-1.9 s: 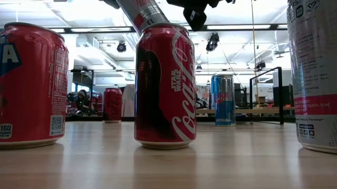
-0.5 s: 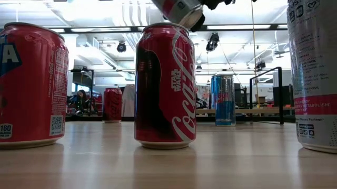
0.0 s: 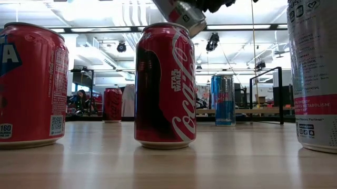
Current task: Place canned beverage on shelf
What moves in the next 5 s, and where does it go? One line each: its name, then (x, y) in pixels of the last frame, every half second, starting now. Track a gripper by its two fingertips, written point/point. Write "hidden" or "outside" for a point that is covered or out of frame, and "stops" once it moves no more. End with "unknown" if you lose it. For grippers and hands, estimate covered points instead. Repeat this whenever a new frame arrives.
white Celsius Peach Vibe can: (177, 6) (189, 1) (190, 5) (188, 18) (192, 35) (203, 55) (201, 60) (206, 65) (210, 69) (217, 72) (224, 71)
robot's right gripper: outside/(170, 14) outside/(182, 7) outside/(186, 12) (184, 15)/(184, 25) (188, 37)/(191, 44) (198, 59)/(206, 62) (196, 64)/(204, 67) (198, 65)/(206, 67) (205, 73)/(213, 75) (213, 73)/(220, 76) (221, 78)/(229, 81)

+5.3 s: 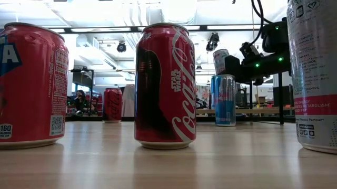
white Celsius Peach Vibe can: (225, 72) (219, 45) (213, 17) (207, 1) (203, 0) (202, 0) (202, 0) (202, 0) (203, 2) (203, 3) (203, 6)
robot's left gripper: outside outside outside outside (186, 4)/outside (186, 5)/outside (197, 11)/outside (198, 10)/(205, 2) (199, 17)/(206, 10) (198, 18)/(205, 11) (197, 22)/(204, 16)
robot's right gripper: (219, 77)/(227, 79) (213, 66)/(220, 70) (207, 20)/(210, 29) outside outside outside outside outside/(197, 0) outside/(198, 3) outside/(197, 1) outside

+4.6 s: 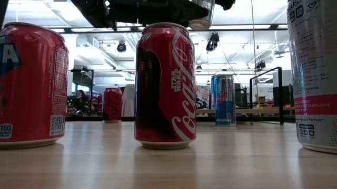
white Celsius Peach Vibe can: (203, 3) (203, 7) (207, 14) (210, 21) (209, 36) (206, 58) (207, 71) (209, 78) (207, 82) (205, 85) (205, 85)
robot's left gripper: (198, 18)/(205, 11) (197, 22)/(204, 16) (196, 21)/(205, 13) (190, 14)/(198, 4) outside outside outside outside outside stops
robot's right gripper: outside outside outside outside/(203, 3) (201, 18)/(204, 24) (199, 38)/(200, 43) (204, 57)/(205, 61) (204, 57)/(204, 62) (204, 58)/(204, 62) (199, 66)/(200, 70) (199, 67)/(201, 71)

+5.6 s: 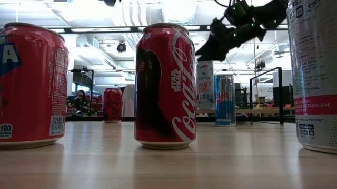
robot's right gripper: (196, 54)/(198, 59) (194, 26)/(193, 32) (205, 42)/(205, 43) (207, 65)/(207, 65) (210, 67)/(210, 67) (207, 67)/(208, 67) (207, 67)/(207, 67) (212, 68)/(212, 68) (207, 72)/(207, 72) (205, 78)/(205, 78) (207, 76)/(207, 76)

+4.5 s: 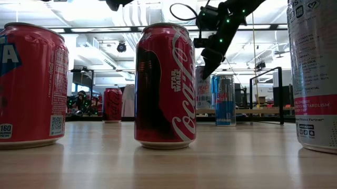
robot's right gripper: (205, 78)/(205, 78) (207, 76)/(207, 76) (205, 75)/(205, 75) (204, 75)/(204, 75) (203, 74)/(203, 74) (205, 75)/(205, 75) (203, 81)/(203, 81) (202, 81)/(202, 81) (200, 80)/(200, 80) (198, 62)/(198, 62) (202, 36)/(202, 36)

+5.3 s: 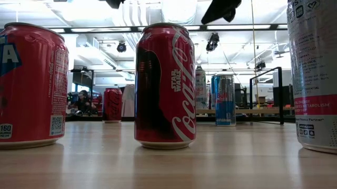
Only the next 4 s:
robot's left gripper: outside outside outside (151, 10)/outside (76, 27)/(72, 10) (59, 31)/(51, 16) (57, 29)/(49, 13) (54, 28)/(42, 8) (49, 39)/(48, 32)
robot's right gripper: (204, 23)/(204, 23) (235, 19)/(235, 19) (278, 29)/(278, 29) (293, 19)/(293, 19) (283, 19)/(282, 20) stops

